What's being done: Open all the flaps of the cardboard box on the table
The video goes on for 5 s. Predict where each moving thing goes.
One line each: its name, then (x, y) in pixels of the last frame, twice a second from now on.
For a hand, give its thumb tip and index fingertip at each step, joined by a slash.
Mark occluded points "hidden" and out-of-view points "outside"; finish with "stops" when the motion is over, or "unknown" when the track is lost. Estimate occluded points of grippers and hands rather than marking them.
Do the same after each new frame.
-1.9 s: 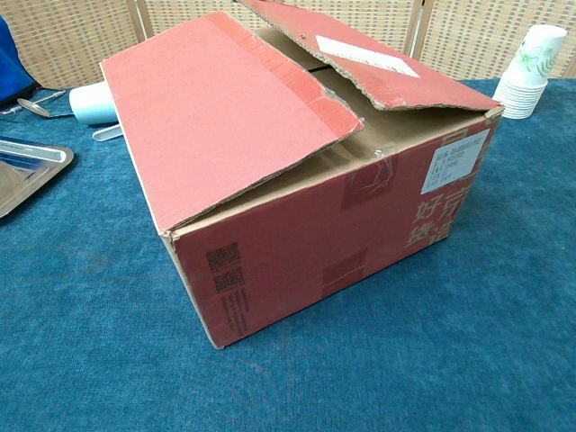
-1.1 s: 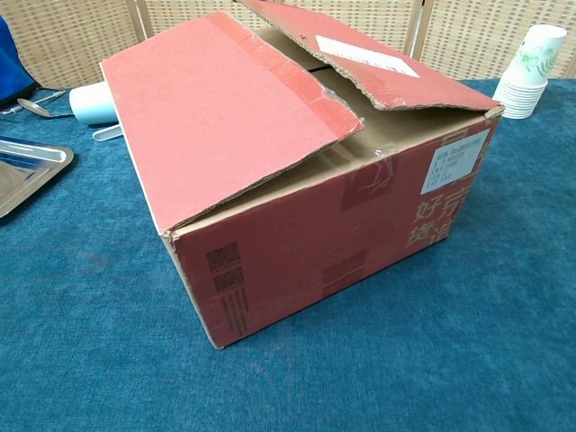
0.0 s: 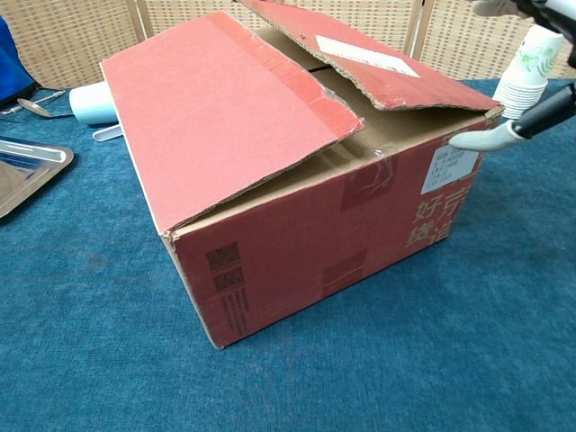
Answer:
right robot hand: (450, 142)/(474, 9) (406, 131)/(441, 13) (406, 104)/(450, 0) (427, 61)/(473, 0) (462, 2)/(508, 0) outside (502, 16)/(551, 0) (488, 58)/(540, 0) outside outside outside

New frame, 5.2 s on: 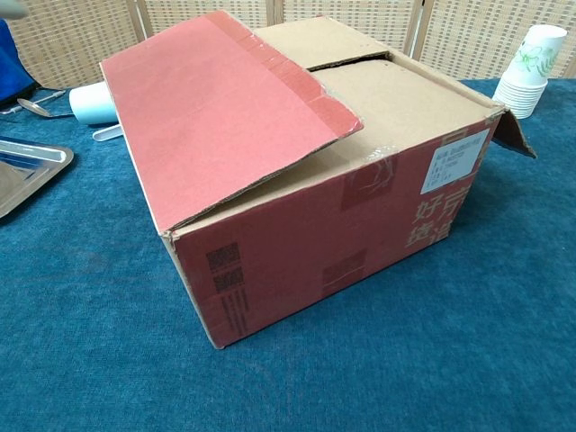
red cardboard box: (292, 166) (292, 166) (292, 166) (292, 166) (292, 166) (292, 166) (292, 166) (292, 166) (291, 166) (282, 166) (256, 176)
left robot hand: (25, 11)/(54, 0) (147, 1)/(160, 0) (269, 0)/(246, 6) (335, 0)/(292, 21) (361, 9)/(309, 45) (364, 15)/(289, 47) (350, 11)/(276, 40) (344, 46)/(273, 61) (319, 49)/(255, 55) (276, 16)/(212, 19) (226, 0)/(168, 0)

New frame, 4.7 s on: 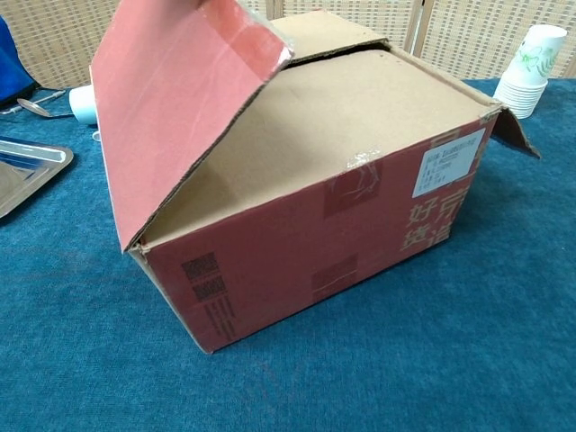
red cardboard box: (278, 166) (236, 185) stops
left robot hand: (252, 0)/(191, 0) (203, 0)/(148, 0) outside (45, 0)/(95, 5) (0, 36)/(57, 69) (0, 77)/(51, 103) (0, 89)/(42, 108) (3, 53)/(59, 36) (56, 73)/(111, 37) (115, 115)/(183, 49) (154, 138)/(228, 58)

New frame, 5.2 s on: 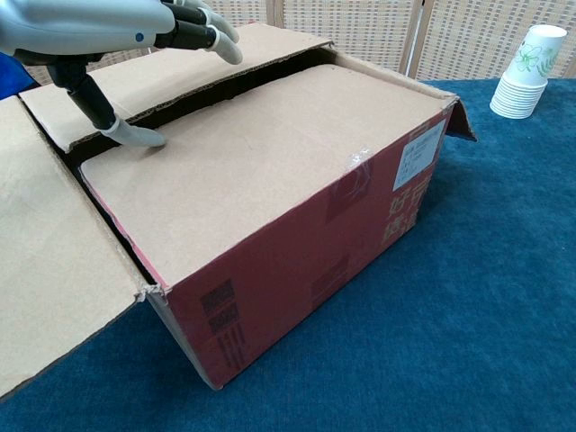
left robot hand: (165, 141)/(239, 61) (152, 128)/(237, 55) (105, 52)/(184, 0) outside outside outside (0, 81)/(18, 0) outside (19, 114)/(91, 19) (41, 92)/(113, 7) (32, 55)/(104, 0)

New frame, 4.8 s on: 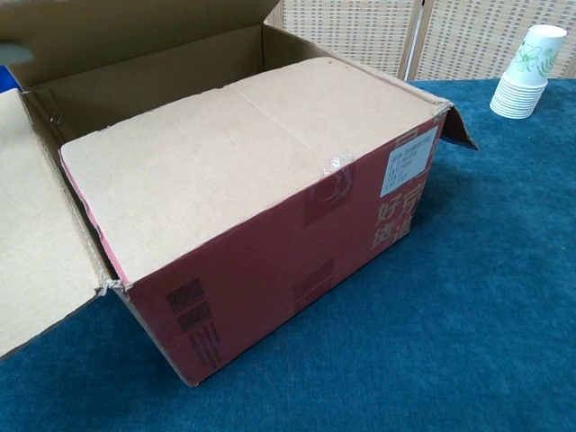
left robot hand: (32, 55)/(104, 0) outside outside outside outside (53, 25)/(65, 0) (74, 43)/(62, 9) (133, 45)/(106, 59) (191, 79)/(151, 102) (231, 88)/(185, 110) (248, 60)/(203, 82)

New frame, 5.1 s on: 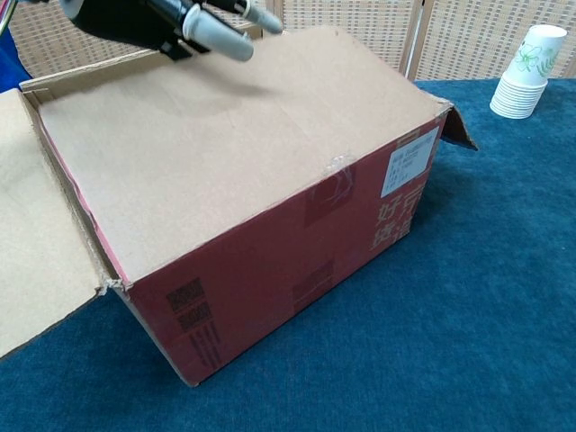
left robot hand: (251, 53)/(205, 76) (274, 9)/(225, 13) outside outside outside outside (405, 0)/(499, 30) (342, 0)/(432, 15) outside outside outside

